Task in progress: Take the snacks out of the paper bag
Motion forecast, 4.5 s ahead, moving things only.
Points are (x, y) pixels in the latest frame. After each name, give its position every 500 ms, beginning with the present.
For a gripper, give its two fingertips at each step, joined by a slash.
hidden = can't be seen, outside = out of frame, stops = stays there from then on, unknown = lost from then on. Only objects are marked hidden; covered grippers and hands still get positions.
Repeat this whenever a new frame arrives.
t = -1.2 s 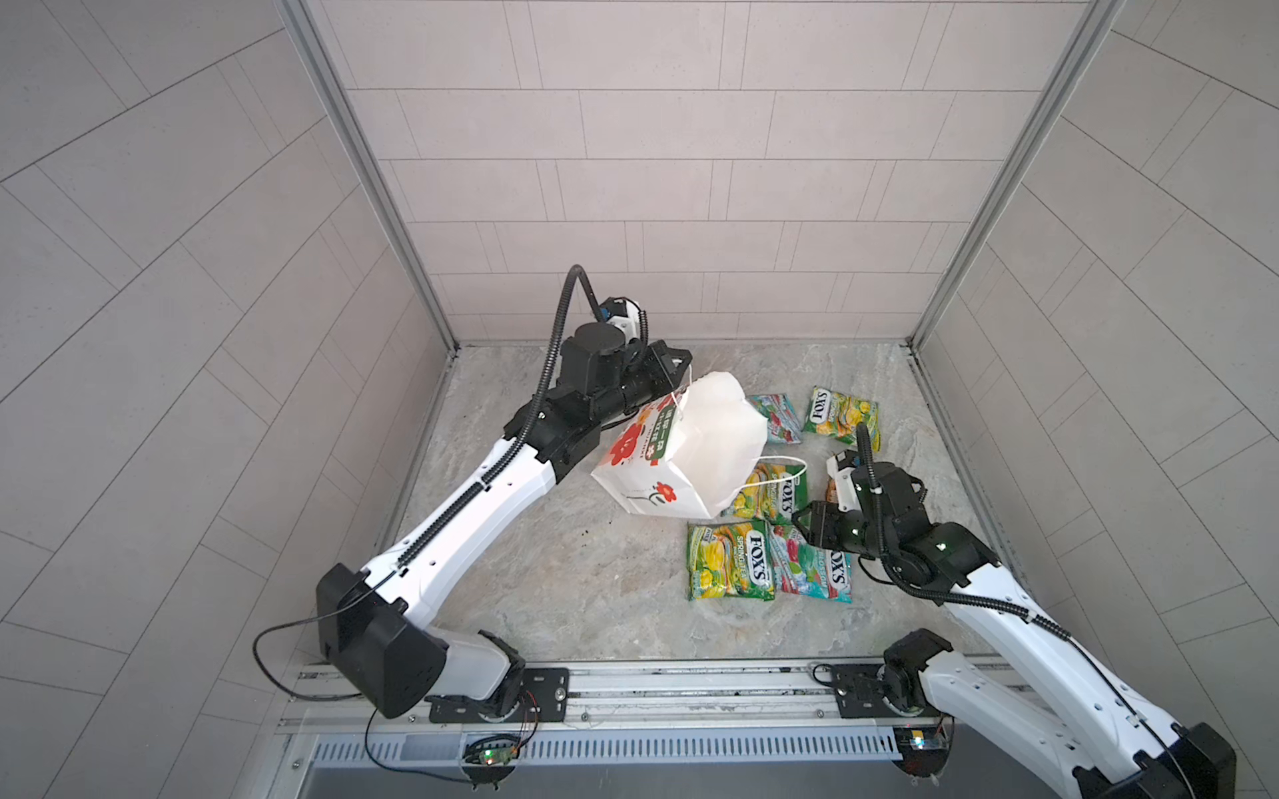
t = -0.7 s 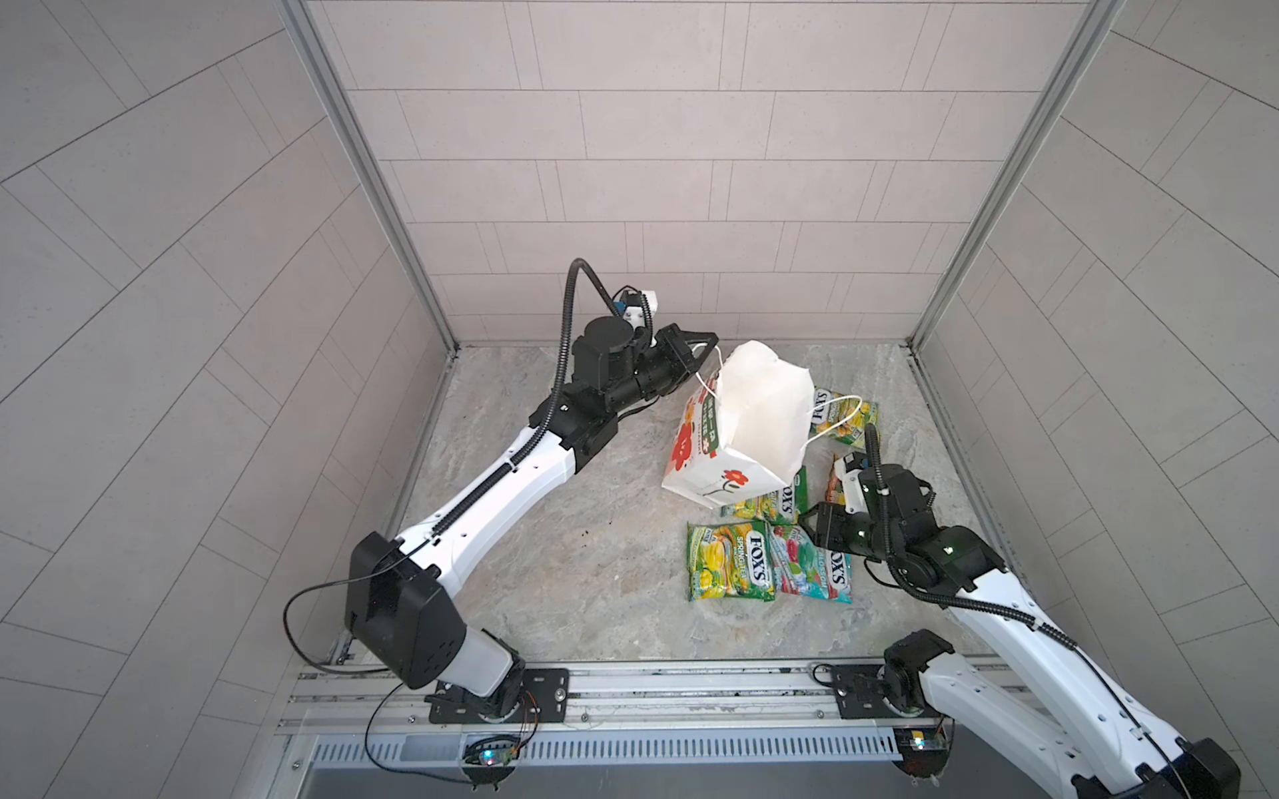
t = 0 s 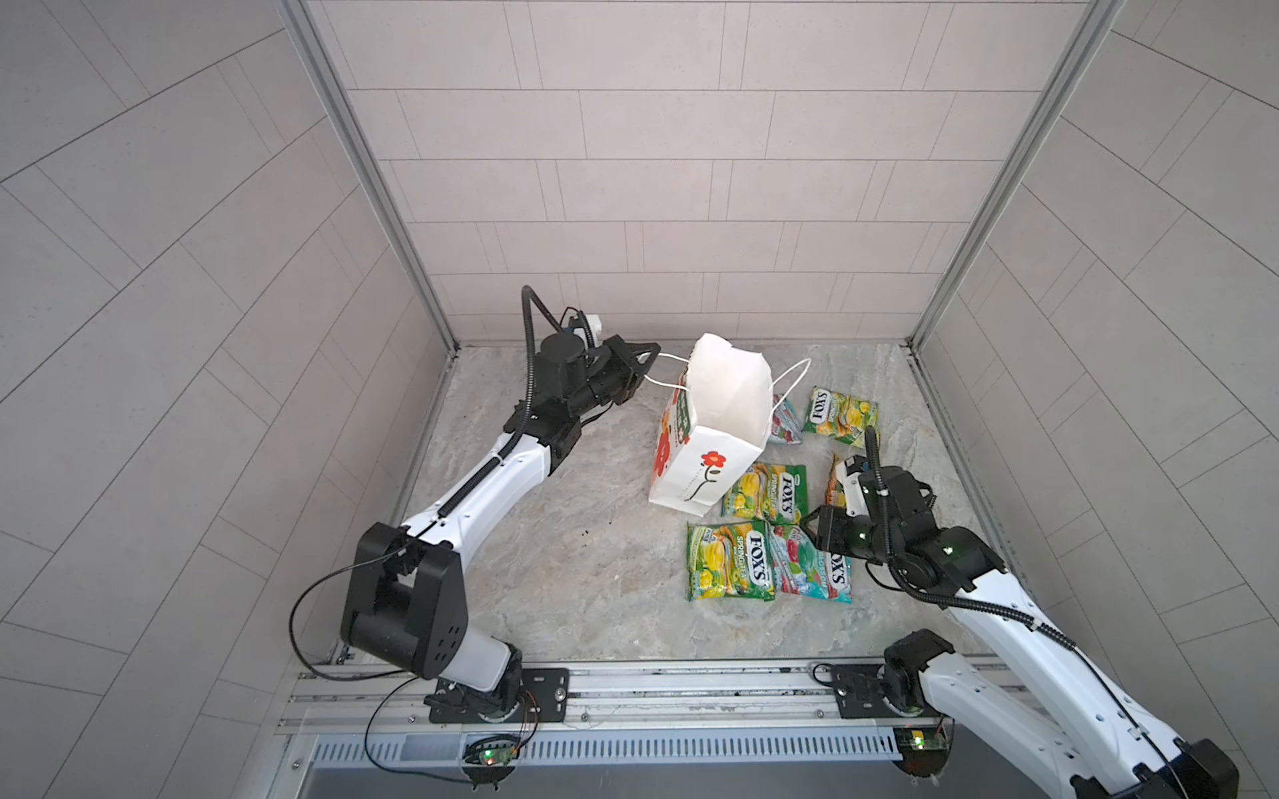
white paper bag with flower print: (712, 425) (688, 425) stops
left gripper: (659, 348)/(655, 356) (635, 346)/(625, 362) (619, 355)/(608, 387) (595, 366)/(591, 406) (551, 397)/(572, 428) (490, 444)/(551, 452) (488, 457)/(552, 456) (491, 467)/(559, 464) (490, 462)/(559, 457) (488, 457)/(558, 449)
right gripper: (801, 525)/(803, 517) (799, 525)/(803, 517) (812, 525)/(818, 510) (833, 524)/(842, 499) (853, 511)/(879, 489) (872, 489)/(928, 480) (865, 475)/(927, 475) (854, 463)/(916, 469) (846, 459)/(910, 466) (838, 455)/(903, 462)

